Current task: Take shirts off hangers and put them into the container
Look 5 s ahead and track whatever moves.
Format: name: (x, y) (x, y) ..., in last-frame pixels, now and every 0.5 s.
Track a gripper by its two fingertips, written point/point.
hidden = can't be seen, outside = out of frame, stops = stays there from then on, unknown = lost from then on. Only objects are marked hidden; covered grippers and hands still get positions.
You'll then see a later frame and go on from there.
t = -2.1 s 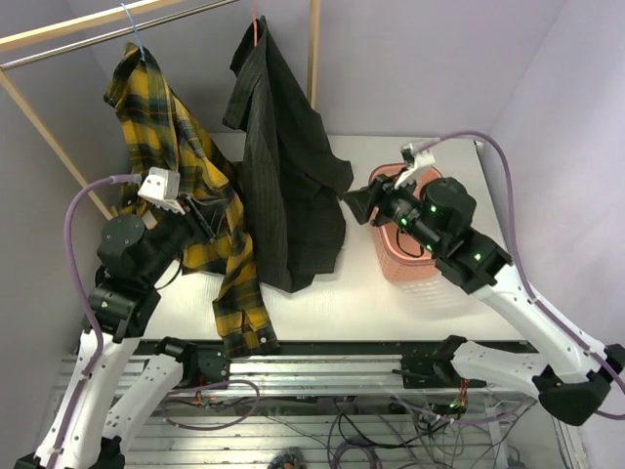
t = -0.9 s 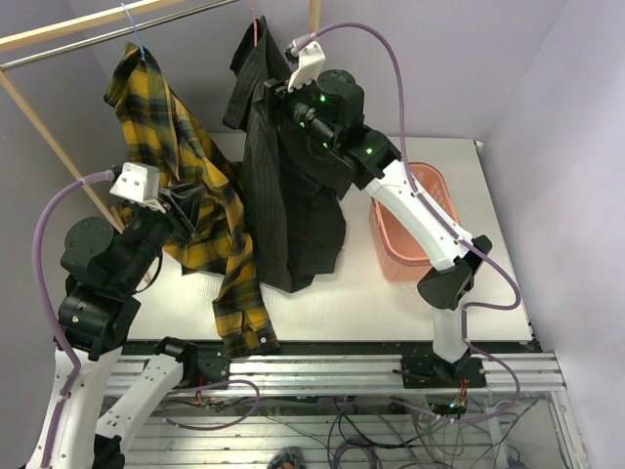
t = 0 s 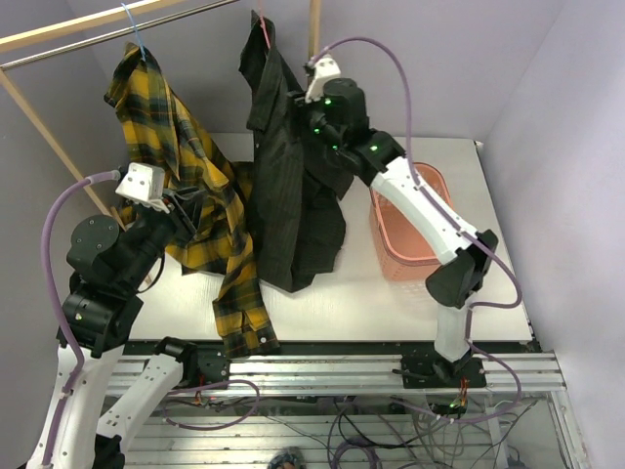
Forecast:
dark pinstriped shirt: (293, 176) (295, 159) (293, 153) (292, 147) (296, 134) (308, 152) (324, 190) (330, 201) (333, 209) (337, 220) (339, 228)
pink wire hanger: (270, 63) (276, 57) (279, 51) (281, 45) (287, 41) (296, 72) (307, 130) (312, 153) (312, 160) (312, 171) (312, 177)
robot's left gripper: (199, 188)/(206, 190) (203, 189)/(209, 190) (204, 189)/(211, 191) (199, 188)/(215, 192) (198, 186)/(212, 189) (204, 149)/(222, 154) (215, 121)/(235, 131) (272, 122)/(288, 141) (270, 136)/(286, 156) (247, 133)/(266, 154) (260, 147)/(272, 165)
robot's right gripper: (282, 120)/(300, 115) (306, 86)/(319, 82) (303, 89)/(304, 89) (304, 78)/(305, 78) (306, 66)/(307, 65) (331, 92)/(332, 92) (351, 171)/(351, 171) (359, 186)/(360, 185) (360, 197)/(361, 196) (368, 208)/(368, 207) (370, 215)/(371, 214)

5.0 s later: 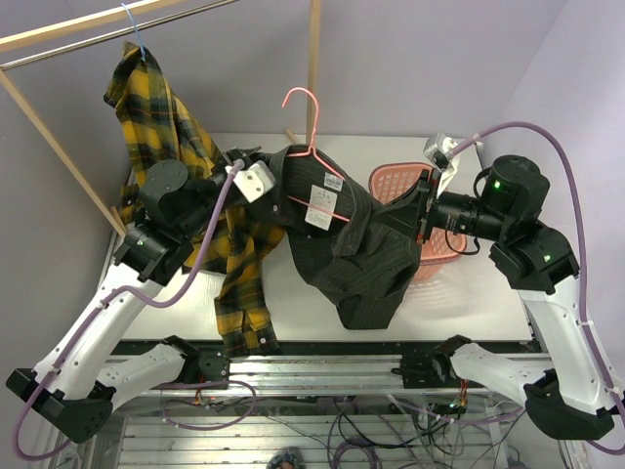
dark pinstriped shirt: (339, 229) (340, 231) (338, 208) (338, 187) (336, 187) (337, 189) (341, 204) (346, 211) (341, 211) (331, 213) (315, 224)
pink wire hanger: (311, 178) (312, 184) (295, 150) (302, 118) (304, 114) (305, 118) (306, 144) (303, 159) (286, 158) (274, 161) (267, 169)
robot's left gripper: (262, 149)/(272, 164) (270, 160)/(270, 160) (260, 149)/(260, 149) (254, 110)/(254, 110) (254, 116)/(254, 116) (255, 117)/(255, 117) (255, 142)/(255, 142) (251, 153)/(251, 153) (227, 156)/(227, 156) (214, 159)/(214, 159) (204, 166)/(204, 166)
robot's right gripper: (370, 215)/(371, 214) (367, 217)/(368, 216) (369, 179)/(389, 159) (375, 162)/(399, 147) (354, 172)/(373, 159) (343, 171)/(346, 170) (393, 164)/(394, 164) (436, 147)/(437, 146) (421, 140)/(422, 140) (411, 147)/(412, 146) (401, 162)/(402, 161)

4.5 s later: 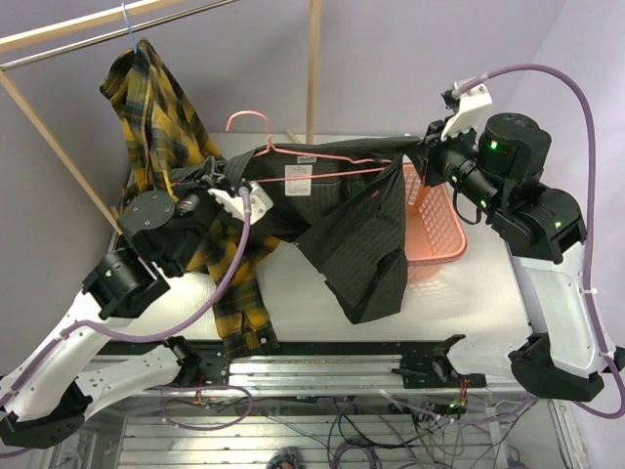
dark pinstriped shirt: (330, 213) (313, 225) (302, 254) (304, 261) (306, 261) stops
pink wire hanger: (273, 161) (266, 169) (302, 188) (330, 203) (336, 207) (338, 206) (339, 204) (349, 191) (363, 174) (365, 150) (331, 94)
robot's left gripper: (212, 159)/(212, 159) (204, 167)/(204, 167) (243, 181)/(243, 181) (285, 187)/(285, 187) (289, 186)/(289, 186) (290, 186)/(290, 186) (299, 180)/(302, 185) (265, 179)/(270, 184) (248, 187)/(253, 191) (221, 196)/(225, 198) (201, 219)/(204, 220)
robot's right gripper: (410, 147)/(411, 147) (399, 163)/(401, 162) (404, 169)/(419, 159) (380, 215)/(388, 206) (389, 222)/(392, 218) (387, 225)/(387, 224) (388, 217)/(389, 216) (391, 214)/(392, 213) (413, 192)/(414, 191) (405, 170)/(406, 169) (358, 112)/(359, 111)

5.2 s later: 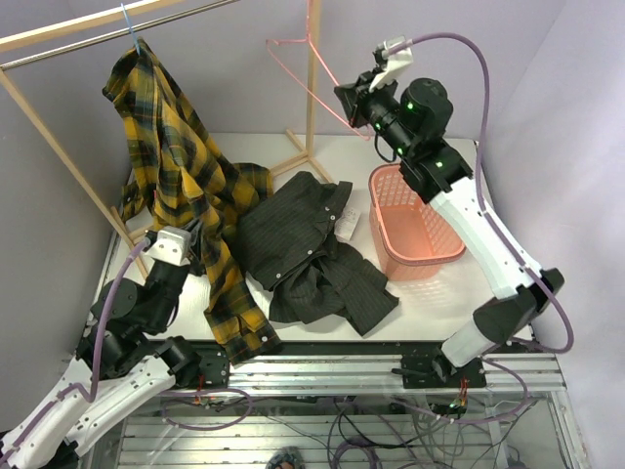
dark pinstriped shirt: (308, 257) (308, 257) (308, 257) (308, 257) (308, 257) (308, 257) (308, 257) (308, 255) (316, 237) (341, 192) (396, 144)
pink wire hanger: (313, 64) (299, 43) (284, 45) (277, 46) stops
robot's left gripper: (200, 218)/(201, 219) (191, 221)/(192, 222) (201, 220)/(203, 221) (204, 220)/(205, 220) (208, 220)/(209, 220) (208, 220)/(209, 221) (210, 220)/(211, 221) (212, 220)/(213, 221) stops
robot's right gripper: (337, 88)/(338, 87) (318, 49)/(320, 49) (299, 70)/(308, 67) (308, 139)/(337, 125) (290, 271)/(317, 262) (280, 257)/(309, 263) (284, 262)/(313, 271) (277, 259)/(306, 268) (297, 237)/(298, 237) (336, 154)/(337, 154) (411, 75)/(412, 76)

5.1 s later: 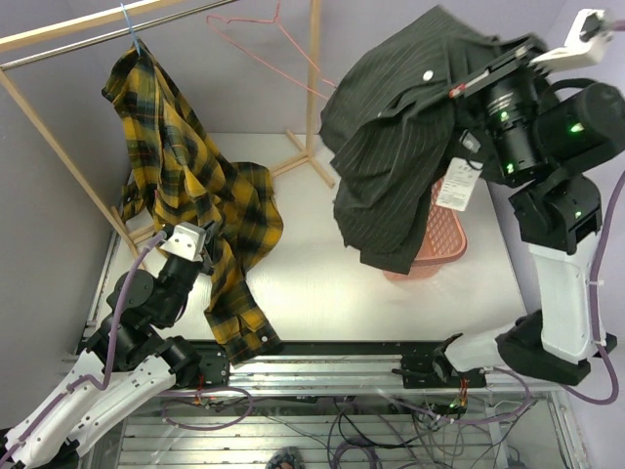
dark pinstriped shirt: (416, 130) (435, 106) (457, 102) (453, 141) (461, 162) (434, 174) (430, 164) (448, 184) (440, 189) (433, 195) (426, 201)
robot's left gripper: (215, 220)/(216, 220) (213, 220)/(214, 221) (213, 220)/(214, 221) (215, 220)/(216, 221) (220, 220)/(221, 221) (226, 221)/(227, 221) stops
robot's right gripper: (447, 35)/(448, 36) outside outside (495, 31)/(497, 32) (457, 100)/(458, 101) (414, 130)/(416, 130) (458, 105)/(460, 106) (514, 135)/(516, 136) (513, 135)/(515, 135) (479, 139)/(481, 139) (428, 167)/(429, 167)

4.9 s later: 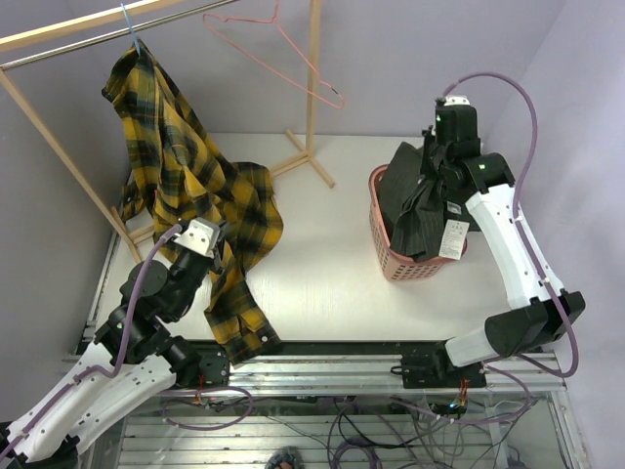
dark pinstriped shirt: (426, 200) (426, 206) (424, 212) stops
robot's left gripper: (227, 222)/(228, 222) (228, 222)/(229, 222) (228, 221)/(229, 222) (229, 221)/(230, 222) (226, 220)/(234, 224) (229, 218)/(235, 221) (118, 212)/(123, 213) (137, 233)/(142, 231) (143, 240)/(148, 238) (148, 239)/(152, 238) (150, 239)/(154, 238)
robot's right gripper: (426, 162)/(428, 162) (403, 200)/(404, 200) (393, 230)/(394, 230) (388, 232)/(396, 233) (394, 178)/(414, 181) (324, 136)/(343, 130) (258, 123)/(277, 112) (188, 178)/(208, 156) (183, 178)/(204, 160) (227, 144)/(244, 131) (206, 141)/(220, 125)

